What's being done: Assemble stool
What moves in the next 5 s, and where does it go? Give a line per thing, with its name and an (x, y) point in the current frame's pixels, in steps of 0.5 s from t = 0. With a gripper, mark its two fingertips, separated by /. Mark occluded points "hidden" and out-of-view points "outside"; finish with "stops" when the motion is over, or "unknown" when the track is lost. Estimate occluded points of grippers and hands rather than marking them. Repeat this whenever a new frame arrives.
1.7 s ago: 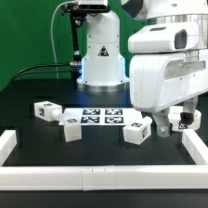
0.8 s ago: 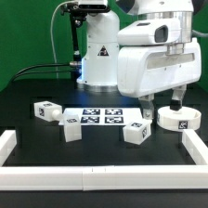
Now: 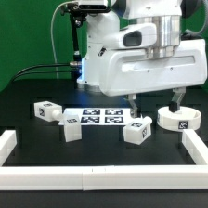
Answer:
white stool leg: (137, 131) (137, 131) (137, 131) (137, 131) (138, 131) (129, 127) (126, 123) stops
gripper: (140, 116)/(170, 111) (140, 115)/(175, 112) (123, 121)/(156, 119) (122, 126)/(153, 125) (125, 131)/(151, 130) (119, 127)/(134, 126) (119, 122)/(133, 121) (117, 118)/(143, 116) (152, 108)/(180, 104) (146, 117)/(174, 113) (155, 114)/(179, 108)

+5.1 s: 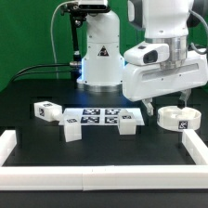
round white stool seat: (179, 119) (180, 119) (179, 119) (175, 107) (170, 98) (167, 98) (163, 107) (162, 113) (160, 120) (157, 140) (164, 148)
gripper: (155, 114)/(179, 108) (155, 122)/(175, 115) (154, 124)/(169, 118) (160, 121)/(161, 120) (149, 97)/(150, 96) (151, 103)/(152, 103) (145, 115)/(145, 115) (140, 123)/(141, 122) (139, 131)/(140, 130) (139, 149)/(140, 149) (137, 152)/(138, 152)

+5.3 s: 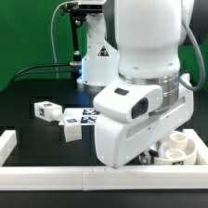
round white stool seat: (168, 152) (168, 157) stops
gripper: (149, 161)/(150, 160) (145, 166)/(154, 160) (133, 144)/(158, 129) (129, 146)/(156, 131) (124, 136)/(153, 125) (119, 121)/(152, 116) (120, 120)/(152, 116) (124, 112)/(155, 109) (113, 120)/(143, 117) (115, 121)/(145, 120) (114, 122)/(143, 122)

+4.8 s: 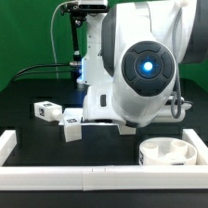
white stool leg: (127, 123) (127, 123) (130, 121) (140, 111) (151, 101) (160, 97) (164, 101) (165, 110) (171, 122) (173, 126) (174, 129)
gripper: (115, 121)/(144, 120) (117, 122)/(140, 122) (123, 120)/(138, 119) (133, 99)/(150, 98) (138, 98)/(156, 97) (146, 90)/(165, 88) (155, 88)/(176, 87) (149, 99)/(169, 99) (163, 109)/(183, 108) (161, 114)/(180, 112) (165, 116)/(184, 115)

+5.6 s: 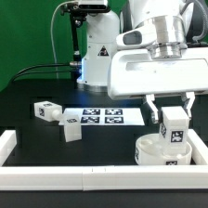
white stool leg: (174, 133) (171, 133) (170, 133) (170, 133) (170, 133) (167, 133) (166, 131) (180, 133) (187, 134) (192, 137) (192, 137)
round white stool seat: (163, 153) (162, 153) (162, 154) (162, 154) (162, 154) (162, 154) (161, 153) (167, 155) (169, 156) stops
gripper: (162, 121)/(181, 120) (156, 122)/(183, 121) (151, 124)/(188, 121) (163, 123)/(203, 118) (160, 122)/(199, 118) (139, 129)/(178, 126) (151, 128)/(171, 128) (168, 129)/(181, 133) (177, 128)/(185, 134) (182, 128)/(183, 134) (177, 111)/(205, 116)

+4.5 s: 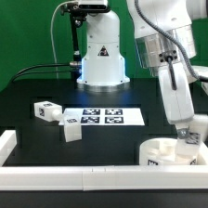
white stool leg: (192, 137) (192, 137) (192, 137) (192, 137) (192, 137) (192, 137) (191, 138) (189, 139) (187, 139) (183, 138) (182, 136)
gripper: (182, 128)/(183, 134) (177, 111)/(205, 116) (176, 114)/outside (183, 115)/outside (181, 137)/(202, 124) (178, 143)/(191, 128) (179, 139)/(190, 132) (177, 135)/(196, 134) (176, 135)/(197, 134) (182, 131)/(197, 136) (189, 129)/(195, 137)

